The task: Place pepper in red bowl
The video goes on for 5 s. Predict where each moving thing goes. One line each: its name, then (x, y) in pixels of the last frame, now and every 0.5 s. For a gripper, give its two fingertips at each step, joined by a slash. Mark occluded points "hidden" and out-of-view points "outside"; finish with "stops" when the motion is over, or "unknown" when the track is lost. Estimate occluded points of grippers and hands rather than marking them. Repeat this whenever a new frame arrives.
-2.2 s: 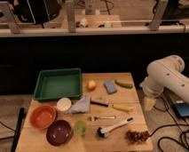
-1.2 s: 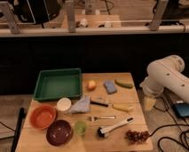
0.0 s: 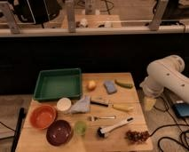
robot's right gripper: (147, 111)/(141, 89) (147, 111)/(141, 89) (147, 111)/(141, 89) (147, 111)/(141, 89) (147, 111)/(141, 89) (146, 110)/(140, 89) (146, 109)/(137, 88) (145, 108)/(135, 88) (146, 107)/(133, 87) (145, 105)/(131, 87) (145, 103)/(130, 86)

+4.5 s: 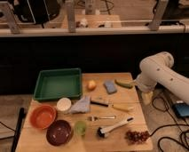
robot's right gripper: (145, 105)/(131, 87) (145, 103)/(130, 86) (145, 101)/(128, 86) (144, 100)/(127, 86) (144, 99)/(126, 86) (143, 96)/(124, 85) (142, 95)/(123, 85) (141, 93)/(121, 85) (140, 92)/(121, 85) (140, 91)/(120, 85) (139, 90)/(119, 85)

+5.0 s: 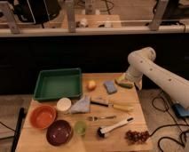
robot's right gripper: (139, 90)/(119, 85) (139, 89)/(120, 85) (139, 89)/(119, 85) (138, 89)/(119, 86) (138, 89)/(119, 86) (137, 89)/(119, 87) (136, 90)/(119, 88) (135, 90)/(119, 88) (136, 90)/(118, 89) (134, 93)/(117, 88) (131, 94)/(116, 85)

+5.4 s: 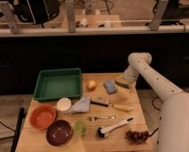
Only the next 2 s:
robot's right gripper: (131, 94)/(117, 83) (130, 93)/(118, 80) (127, 95)/(118, 80) (127, 96)/(119, 80) (125, 97)/(120, 82)

